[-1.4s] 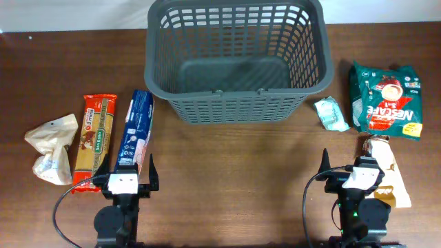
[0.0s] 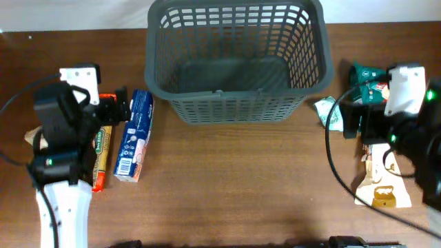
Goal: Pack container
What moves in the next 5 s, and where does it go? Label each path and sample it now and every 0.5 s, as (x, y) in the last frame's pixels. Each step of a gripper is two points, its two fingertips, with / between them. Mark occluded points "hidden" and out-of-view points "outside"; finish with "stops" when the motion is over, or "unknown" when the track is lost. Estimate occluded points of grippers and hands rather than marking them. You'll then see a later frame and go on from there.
green Nescafe coffee bag: (386, 101) (386, 101) (386, 101) (386, 101) (386, 101) (389, 99) (400, 82) (400, 58) (334, 34) (252, 39) (230, 63)
robot's left gripper: (82, 90)/(123, 89) (95, 97)/(132, 95) stops
robot's right gripper: (342, 105)/(389, 99) (396, 82)/(439, 95) (378, 81)/(410, 92) (356, 93)/(390, 94) (354, 94)/(387, 97) (369, 97)/(373, 98) (371, 100)/(372, 101) (426, 38)/(428, 39) (310, 14)/(311, 13) (251, 37)/(252, 37) (229, 72)/(232, 69)

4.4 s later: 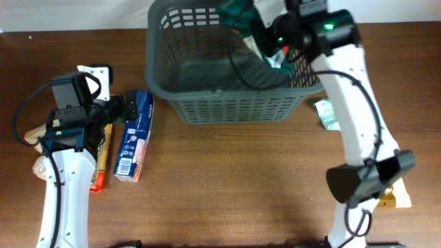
green Nescafe coffee bag: (258, 33) (231, 61) (231, 67) (233, 69) (235, 72) stops
cream and brown snack pouch: (382, 172) (382, 172) (382, 172) (382, 172) (382, 172) (382, 172) (382, 172) (382, 169) (366, 124) (347, 69) (292, 37)
robot's right gripper: (256, 32)/(257, 31) (232, 70)/(232, 69) (237, 58)/(252, 43) (390, 16)/(435, 8) (387, 122)/(428, 127) (358, 149)/(389, 152) (368, 161)/(395, 168) (381, 163)/(382, 164) (395, 125)/(395, 125) (422, 35)/(423, 35) (278, 6)/(278, 6)

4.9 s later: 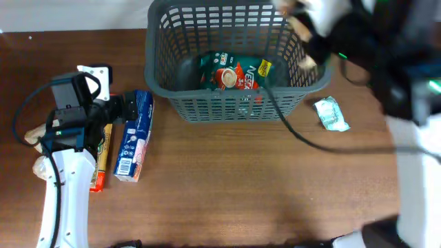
cream and brown snack pouch: (299, 34) (266, 46) (265, 71) (266, 76) stops
small light teal packet: (331, 114) (331, 114) (331, 114) (331, 114) (331, 114) (331, 114) (331, 115) (343, 112) (379, 39) (269, 31) (221, 56)
robot's right gripper: (291, 9)/(291, 9) (255, 38)/(256, 38) (254, 60)/(269, 42) (374, 13)/outside (353, 103)/(382, 104) (330, 114)/(356, 111) (321, 119)/(336, 117) (338, 119)/(339, 120) (393, 33)/(394, 33) (261, 33)/(262, 32) (228, 58)/(229, 57)

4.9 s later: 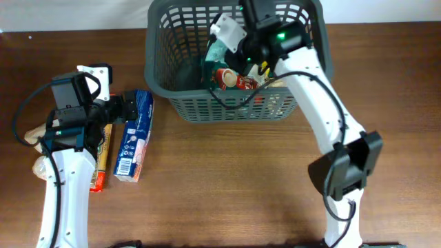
small light teal packet: (220, 54) (223, 64) (226, 67) stops
blue tissue multipack: (135, 136) (135, 136) (135, 136) (135, 136) (135, 136) (135, 136) (136, 136) (119, 72) (157, 27) (242, 25) (238, 40)
robot's left gripper: (97, 98)/(133, 96) (97, 98)/(133, 96) (97, 98)/(133, 96) (97, 99)/(133, 98) (105, 128)/(140, 125) (118, 144)/(147, 141) (134, 144)/(137, 144) (110, 76)/(115, 76) (174, 6)/(178, 12) (221, 36)/(222, 42) (208, 25)/(219, 49)
robot's right gripper: (228, 55)/(229, 54) (228, 67)/(244, 47) (268, 30)/(304, 11) (412, 40)/outside (401, 72)/outside stops

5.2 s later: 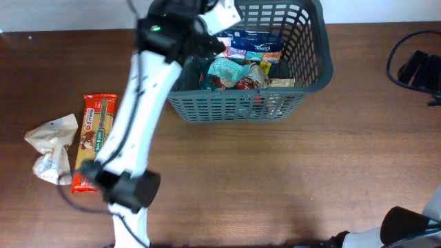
red and yellow spaghetti pack: (94, 143) (94, 143) (94, 143) (94, 142) (94, 141) (93, 139) (83, 96) (122, 24) (224, 25) (245, 56) (247, 65)
robot's left gripper: (192, 5)/(213, 40) (90, 12)/(134, 45) (65, 124)/(102, 126) (78, 136)/(111, 138) (85, 142)/(115, 144) (94, 141)/(95, 141) (88, 112)/(89, 113) outside (234, 23)/(234, 25) (235, 40)/(238, 59) (166, 2)/(193, 35)

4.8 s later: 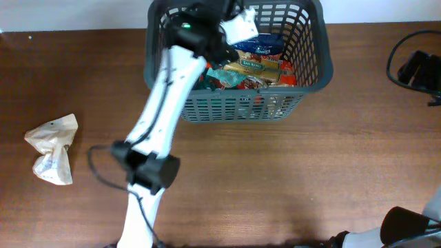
crumpled off-white bag: (53, 149) (53, 149) (53, 149) (53, 149) (52, 146) (49, 122) (43, 85) hidden (247, 26) (245, 48) (251, 72)
robot's left gripper: (211, 19)/(225, 50) (38, 32)/(89, 48) (29, 122)/(63, 119) (38, 148)/(66, 142) (47, 157)/(74, 151) (58, 158)/(59, 157) (53, 102)/(55, 101) outside (221, 25)/(222, 28) (218, 45)/(222, 63) (201, 18)/(218, 54)

